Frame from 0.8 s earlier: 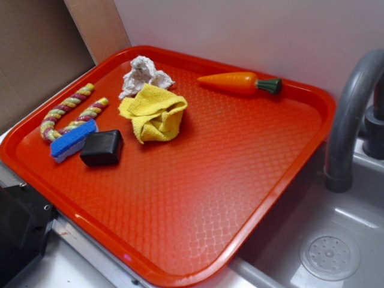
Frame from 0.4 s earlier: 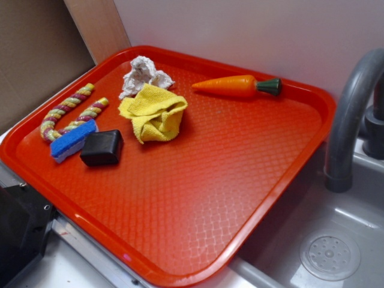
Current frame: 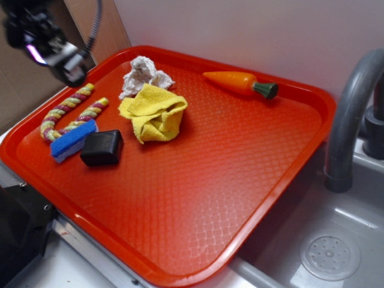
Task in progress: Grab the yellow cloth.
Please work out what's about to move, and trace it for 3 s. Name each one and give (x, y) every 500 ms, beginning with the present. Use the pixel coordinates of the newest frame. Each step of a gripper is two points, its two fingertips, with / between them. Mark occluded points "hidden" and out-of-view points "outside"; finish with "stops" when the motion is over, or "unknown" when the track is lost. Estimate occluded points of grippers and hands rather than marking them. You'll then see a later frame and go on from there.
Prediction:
yellow cloth: (154, 113) (155, 113) (155, 113) (156, 113) (158, 114) (157, 117) (143, 109)
robot's right gripper: (50, 59)/(75, 73) (105, 99)/(124, 121) (149, 85)/(160, 107) (152, 93)/(161, 116) (157, 103)/(167, 125) (166, 112)/(175, 126) (152, 104)/(157, 111)

